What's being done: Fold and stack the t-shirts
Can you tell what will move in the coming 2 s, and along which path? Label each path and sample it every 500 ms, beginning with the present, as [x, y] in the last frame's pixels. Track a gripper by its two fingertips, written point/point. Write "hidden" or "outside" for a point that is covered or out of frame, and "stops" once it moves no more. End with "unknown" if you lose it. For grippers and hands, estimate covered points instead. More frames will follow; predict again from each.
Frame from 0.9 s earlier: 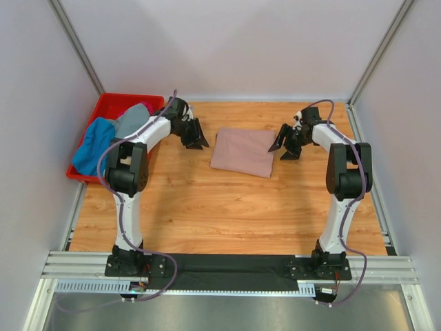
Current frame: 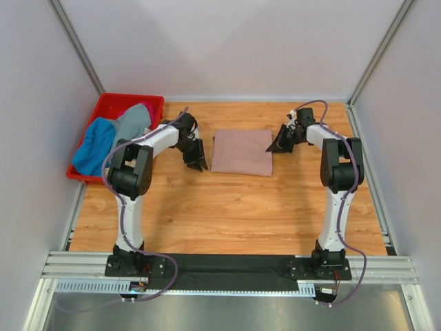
folded dusty-pink t-shirt: [243, 152] [275, 139] [309, 128] [314, 125] [319, 123]
robot's left gripper: [203, 170]/[207, 168] [185, 178]/[190, 177] [184, 189]/[190, 187] [187, 180]/[193, 178] [191, 154]/[197, 152]
robot's right gripper: [268, 151]/[268, 151] [300, 135]/[300, 135] [333, 128]/[333, 128] [344, 117]/[344, 117] [338, 103]/[355, 112]

